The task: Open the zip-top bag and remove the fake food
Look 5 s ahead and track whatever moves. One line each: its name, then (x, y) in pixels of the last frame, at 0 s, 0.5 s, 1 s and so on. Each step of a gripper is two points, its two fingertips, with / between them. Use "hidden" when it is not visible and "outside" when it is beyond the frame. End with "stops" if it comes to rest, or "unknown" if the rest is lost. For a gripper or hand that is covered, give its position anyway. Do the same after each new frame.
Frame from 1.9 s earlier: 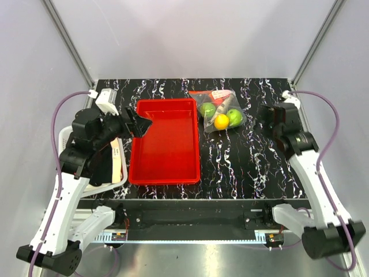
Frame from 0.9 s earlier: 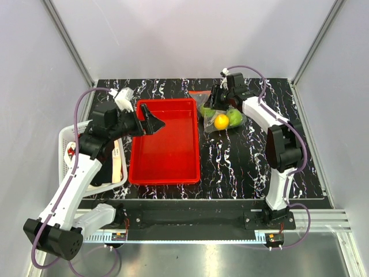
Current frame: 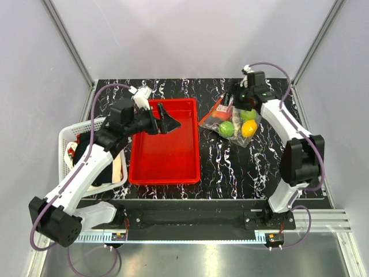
clear zip-top bag with orange zipper: (233, 122) (232, 123) (236, 126) (236, 126) (236, 126) (237, 126) (237, 126) (234, 126) (234, 128) (234, 130) (238, 131)
orange-red fake mango: hidden hidden (221, 126) (221, 126) hidden hidden hidden hidden hidden hidden (233, 132)
red fake apple: (222, 114) (222, 115) (223, 115) (223, 115) hidden hidden hidden hidden hidden hidden (230, 123)
bumpy green fake fruit: (227, 129) (227, 129) (240, 136) (243, 138) (243, 138) (243, 139) (245, 138) (246, 139) (245, 141) (246, 142) (249, 145)
green fake apple: (248, 114) (248, 115) hidden hidden (249, 114) (248, 114) (247, 114) (244, 116) hidden hidden (241, 120)
grey fake fish: (237, 123) (238, 124) hidden hidden hidden hidden hidden hidden hidden hidden (242, 132)
robot's left gripper: (167, 125)/(180, 124) (177, 130)/(190, 130) (180, 131)/(192, 131) (180, 133)/(193, 133) (180, 133)/(193, 134) (179, 135)/(192, 135) (181, 132)/(193, 132) (197, 122)/(209, 117) (203, 127)/(213, 119) (214, 121)/(214, 121) (221, 123)/(221, 123)
robot's right gripper: (221, 103)/(236, 107) (204, 107)/(218, 111) (215, 133)/(223, 134) (219, 126)/(226, 127) (210, 133)/(217, 133) (212, 131)/(213, 131) (216, 125)/(216, 125) (220, 128)/(220, 128) (220, 129)/(220, 129) (219, 131)/(219, 131) (229, 106)/(248, 111)

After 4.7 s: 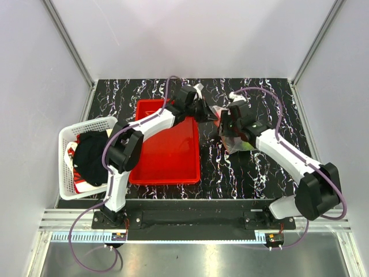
clear zip-top bag with orange zipper: (235, 130) (241, 133) (234, 138) (227, 142) (227, 142) (224, 142) (227, 143) (227, 144) (223, 145) stops
orange-red fake mango: hidden (233, 132) (229, 137) (226, 142) (225, 142) (222, 139) (225, 142) (226, 144) (222, 145) stops
red fake apple: hidden (230, 123) (229, 128) (227, 132) (228, 131) (226, 130) (227, 132) (227, 134) stops
bumpy green fake fruit: (247, 143) (251, 146) (239, 155) (227, 165) (222, 163) (220, 163) (224, 163) (225, 162) (220, 161) stops
yellow fake lemon: hidden (251, 133) (242, 143) (232, 153) (231, 151) stops
green fake apple: hidden (241, 120) (237, 127) (234, 134) (236, 133) (233, 134) (234, 134) (237, 133) stops
robot's left gripper: (218, 119)/(218, 119) (224, 121)/(224, 121) (229, 119)/(229, 119) (226, 125)/(226, 125) (228, 123)/(228, 123) (231, 124)/(231, 124) (233, 126)/(233, 126) (227, 124)/(230, 126) (220, 109)/(229, 113) (225, 103)/(231, 104) (228, 107)/(232, 108)
robot's right gripper: (219, 130)/(227, 131) (233, 98)/(252, 102) (224, 105)/(238, 101) (231, 109)/(239, 96) (237, 117)/(240, 101) (233, 119)/(234, 102) (232, 116)/(232, 108) (233, 112)/(233, 112) (229, 116)/(229, 116) stops

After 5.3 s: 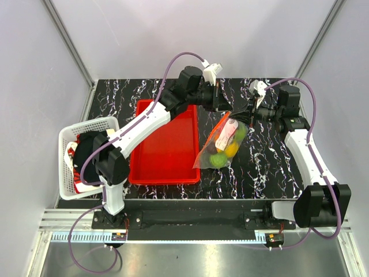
red fake apple: (224, 134) (224, 134) (224, 134) (224, 129) stops
robot's left gripper: (232, 108)/(232, 108) (232, 110)/(232, 110) (225, 119)/(225, 119) (210, 157)/(210, 157) (209, 158)/(219, 163) (207, 124)/(217, 127) (205, 126)/(212, 128) (196, 120)/(206, 121) (207, 127)/(209, 128) (200, 121)/(210, 122) (202, 118)/(210, 120)
robot's right gripper: (229, 116)/(229, 116) (229, 116)/(229, 116) (229, 116)/(229, 116) (231, 110)/(231, 110) stops

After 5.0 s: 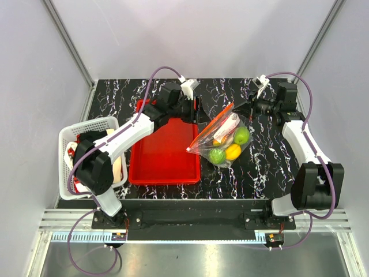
clear zip-top bag with orange zipper: (223, 137) (223, 138) (223, 138) (228, 136) (231, 137) (231, 137) (234, 141) (236, 145) (236, 150) (236, 151) (238, 153)
orange-red fake mango: (220, 138) (220, 138) (220, 139) (224, 137) (228, 137) (228, 138) (232, 142) (235, 147) (233, 151) stops
red fake apple: (225, 127) (225, 127) (225, 128) (227, 124) (229, 122) (229, 122) (234, 127) (238, 132) (232, 136) stops
bumpy green fake fruit: (217, 156) (217, 156) (217, 157) (228, 158) (232, 159) (232, 159) (235, 163) (238, 166) (244, 169) stops
yellow fake lemon: (233, 152) (233, 152) (233, 152) (236, 150) (237, 149) (238, 150) (244, 155) (250, 160) stops
green fake apple: (242, 136) (241, 135) (240, 135) (235, 133) (236, 134) (237, 135) (244, 140) (250, 145) (246, 141) stops
grey fake fish: (228, 140) (228, 140) (228, 140) hidden hidden hidden hidden (244, 150) (242, 153) stops
robot's left gripper: (202, 118)/(210, 120) (207, 126)/(210, 126) (211, 130)/(215, 130) (223, 128)/(223, 128) (230, 128)/(230, 128) (231, 130)/(231, 130) (224, 127)/(224, 127) (212, 131)/(214, 131) (235, 124)/(236, 124) (233, 146)/(240, 148) (226, 148)/(242, 151)
robot's right gripper: (232, 110)/(232, 110) (232, 110)/(232, 110) (231, 112)/(231, 112) (232, 104)/(247, 109) (230, 120)/(241, 124) (231, 128)/(235, 130) (246, 132)/(246, 132) (251, 131)/(251, 131) (247, 131)/(247, 131) (246, 132)/(246, 132) (244, 133)/(244, 133)

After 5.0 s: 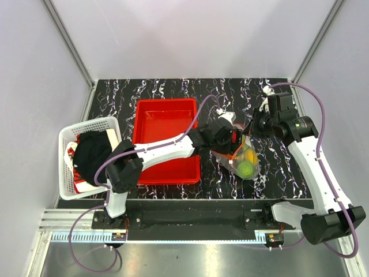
orange-red fake mango: (234, 153) hidden hidden (226, 125) (195, 137) (183, 164) (186, 169) stops
red fake apple: (234, 138) hidden (234, 130) (234, 142) (235, 144) (233, 146) (233, 147) (232, 147) (232, 149) (231, 148) hidden
green fake apple: (246, 143) (247, 145) (248, 145) (254, 145) stops
robot's left gripper: (226, 148)/(242, 151) (223, 154)/(238, 156) (226, 149)/(235, 151) (219, 129)/(228, 132) (189, 143)/(198, 145) (177, 166)/(185, 167) (174, 155)/(190, 156) (220, 130)/(229, 132) (227, 145)/(237, 146) (223, 147)/(239, 148) (224, 148)/(240, 150)

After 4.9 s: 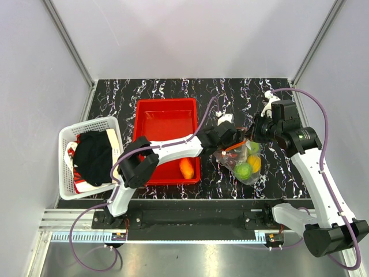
red fake apple: hidden hidden (228, 133) (190, 140) (186, 145) (187, 149) (187, 149) hidden hidden hidden hidden
green fake apple: (253, 147) (254, 147) (255, 148) (255, 148) (255, 148) (255, 148) (254, 148) (253, 149) (250, 150) (248, 152) (247, 152)
robot's left gripper: (224, 148)/(240, 149) (227, 148)/(237, 149) (226, 131)/(237, 134) (186, 137)/(197, 140) (178, 145)/(188, 146) (177, 139)/(194, 139) (225, 133)/(231, 134) (237, 155)/(240, 156) (233, 158)/(243, 160) (226, 162)/(238, 166) (226, 164)/(234, 167)
robot's right gripper: (245, 135)/(245, 135) (245, 135)/(245, 135) (248, 136)/(248, 136) (249, 136)/(249, 136) (249, 136)/(249, 136) (248, 136)/(248, 136) (247, 137)/(247, 137) (246, 137)/(246, 137) (246, 141)/(246, 141) (245, 145)/(245, 145) (244, 146)/(244, 146)

